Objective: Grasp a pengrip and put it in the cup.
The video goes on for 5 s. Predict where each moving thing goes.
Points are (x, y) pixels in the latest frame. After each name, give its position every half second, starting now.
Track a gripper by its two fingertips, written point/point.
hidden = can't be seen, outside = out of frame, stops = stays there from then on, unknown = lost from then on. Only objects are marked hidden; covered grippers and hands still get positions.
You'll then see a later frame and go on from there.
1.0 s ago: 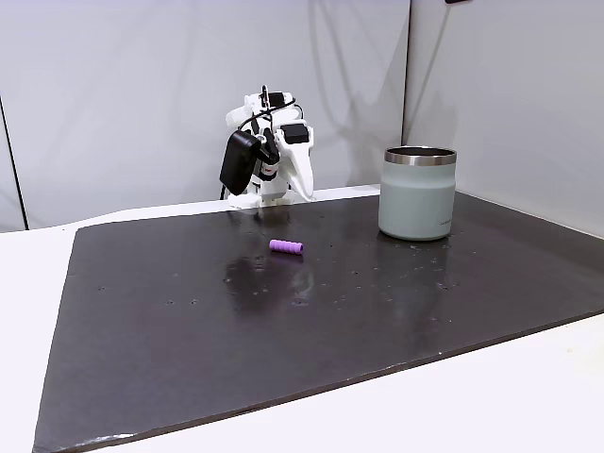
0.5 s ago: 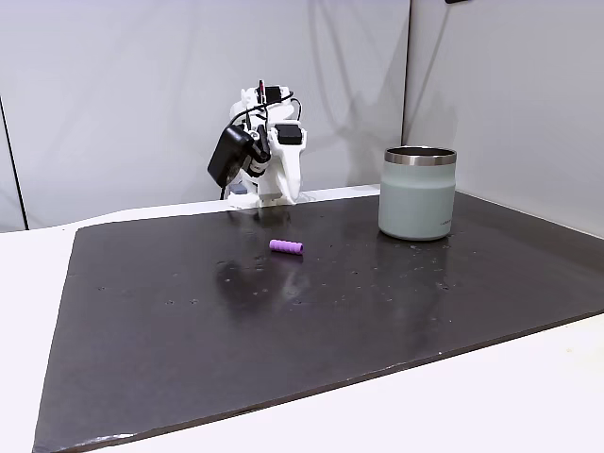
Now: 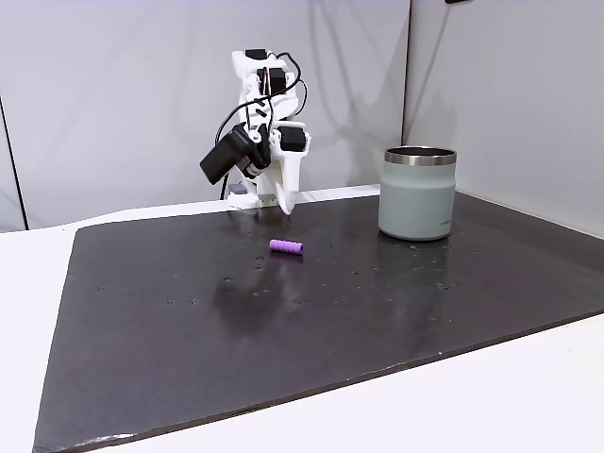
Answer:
purple pen grip: (286, 247) (286, 247) (286, 247) (286, 247) (286, 247) (286, 247) (286, 247) (302, 228) (342, 181) (382, 134) hidden
white robot gripper: (287, 213)/(290, 211) (296, 235)/(299, 235) (298, 229)/(300, 229) (301, 219)/(304, 222) (288, 222)/(290, 227) (283, 231)/(285, 235) (284, 242)/(284, 247) (300, 230)/(300, 234) (339, 183)/(341, 186) (378, 135)/(382, 137) (398, 128)/(415, 120)

